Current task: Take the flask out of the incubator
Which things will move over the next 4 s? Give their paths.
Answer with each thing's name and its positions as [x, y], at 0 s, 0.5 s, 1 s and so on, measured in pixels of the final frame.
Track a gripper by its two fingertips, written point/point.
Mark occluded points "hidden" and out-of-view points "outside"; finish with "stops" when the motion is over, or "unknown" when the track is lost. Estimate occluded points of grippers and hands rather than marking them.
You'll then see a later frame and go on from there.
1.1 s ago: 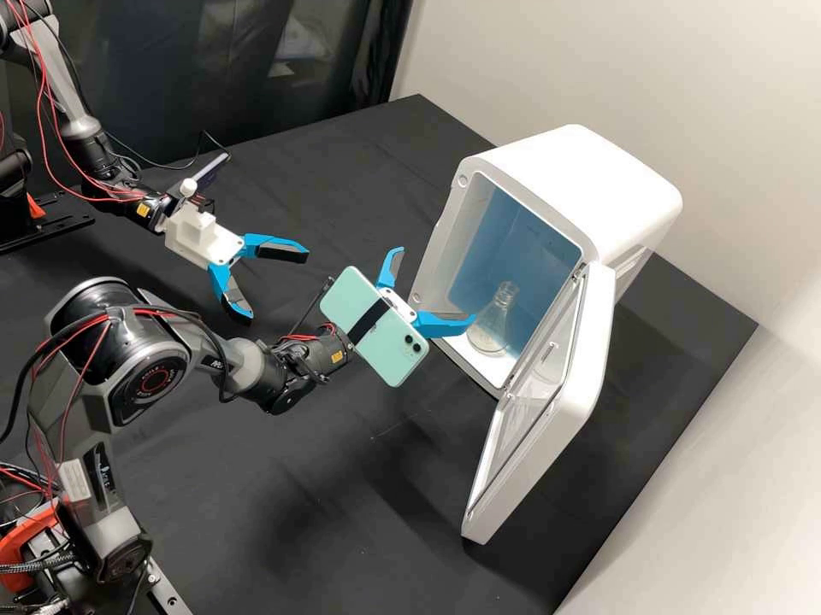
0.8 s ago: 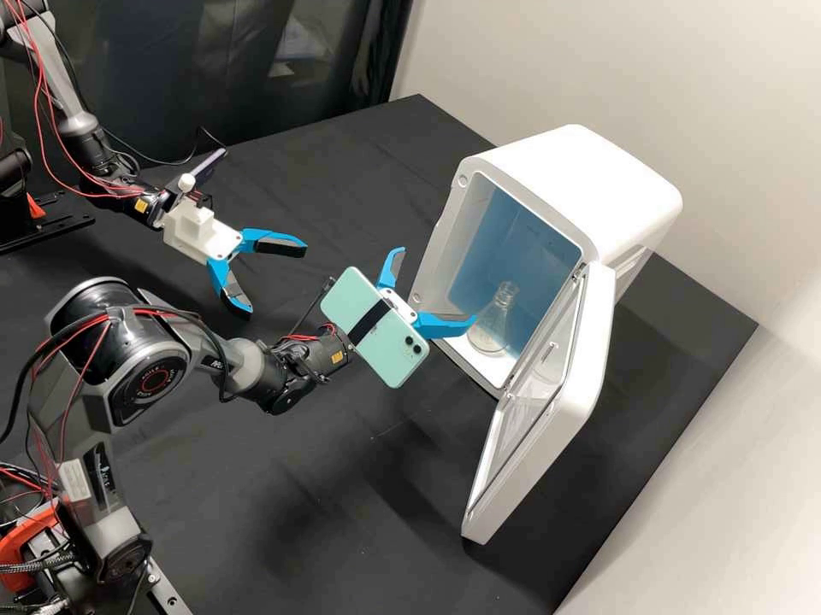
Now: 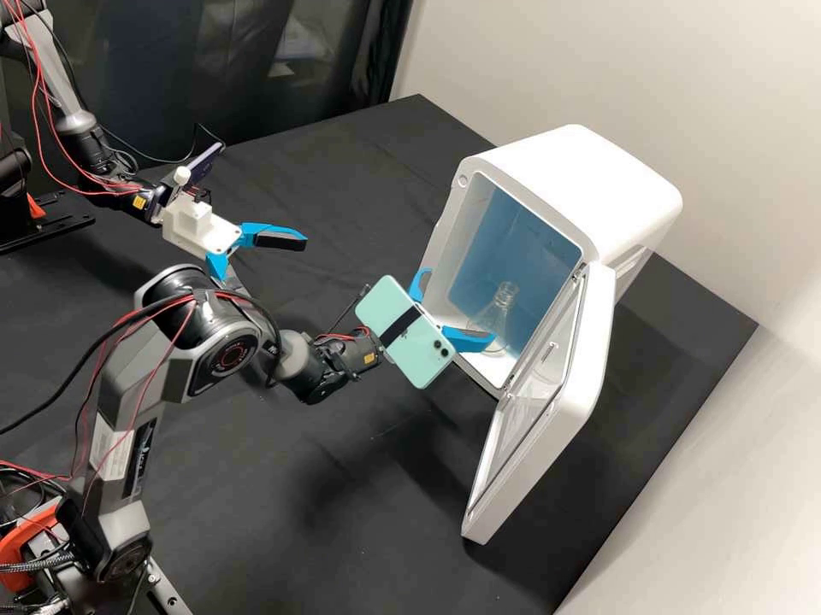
right gripper: [430, 269]/[495, 337] [449, 268]/[509, 332] [453, 268]/[513, 325] [466, 273]/[525, 331] [476, 275]/[534, 334] [481, 275]/[537, 332] [487, 283]/[535, 331] [493, 292]/[533, 331] [498, 301]/[530, 331]

